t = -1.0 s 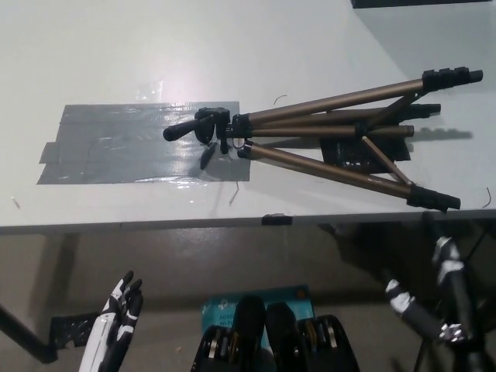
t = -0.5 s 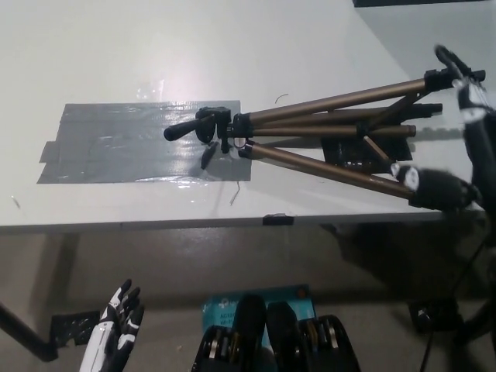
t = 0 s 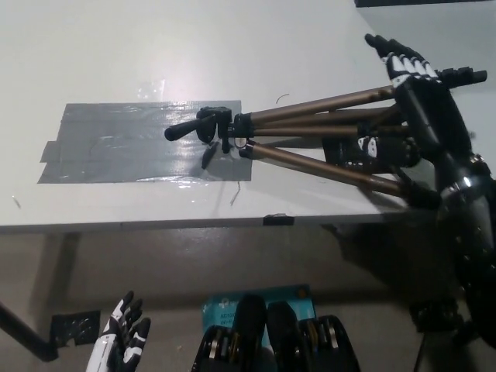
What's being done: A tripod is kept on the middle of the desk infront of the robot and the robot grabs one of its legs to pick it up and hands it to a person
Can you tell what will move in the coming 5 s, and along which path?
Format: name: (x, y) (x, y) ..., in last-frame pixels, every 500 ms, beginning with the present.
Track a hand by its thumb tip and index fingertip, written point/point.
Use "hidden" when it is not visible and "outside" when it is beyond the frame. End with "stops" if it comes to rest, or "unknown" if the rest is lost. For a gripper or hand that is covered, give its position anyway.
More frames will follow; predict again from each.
bronze and black tripod: (332, 133) (332, 133) (332, 132) (332, 129) (323, 120) (307, 82) (283, 41) (265, 26) (233, 2) hidden hidden
left robot hand: (147, 319)/(131, 293) (160, 327)/(143, 298) (162, 330)/(144, 299) (164, 331)/(146, 301) (166, 333)/(148, 302) (166, 328)/(148, 296) (165, 321)/(146, 286) (160, 319)/(144, 281) (155, 322)/(143, 282) (162, 308)/(144, 273) (149, 301)/(145, 269)
right robot hand: (350, 144)/(367, 36) (335, 122)/(339, 26) (341, 120)/(337, 52) (351, 115)/(339, 90) (344, 106)/(331, 82) (332, 64)/(325, 35) (324, 32)/(315, 5) (298, 11)/(291, 0) (268, 73)/(252, 0) (295, 115)/(279, 13) (349, 205)/(366, 107)
human hand: outside outside outside outside outside (324, 10)/(311, 22) (318, 17)/(301, 50) outside outside outside outside

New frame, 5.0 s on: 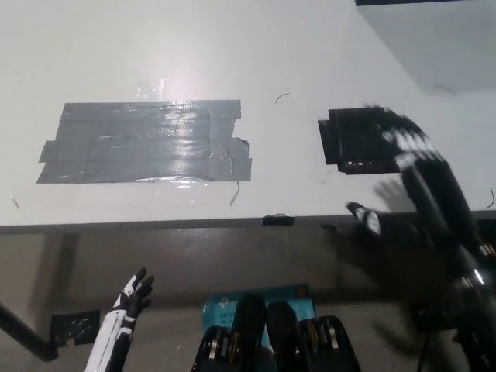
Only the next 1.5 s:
left robot hand: (149, 301)/(145, 269) (142, 294)/(135, 262) (139, 300)/(130, 268) (140, 295)/(131, 264)
right robot hand: (349, 205)/(366, 107) (354, 249)/(397, 171) (338, 299)/(381, 226) (333, 311)/(370, 240)

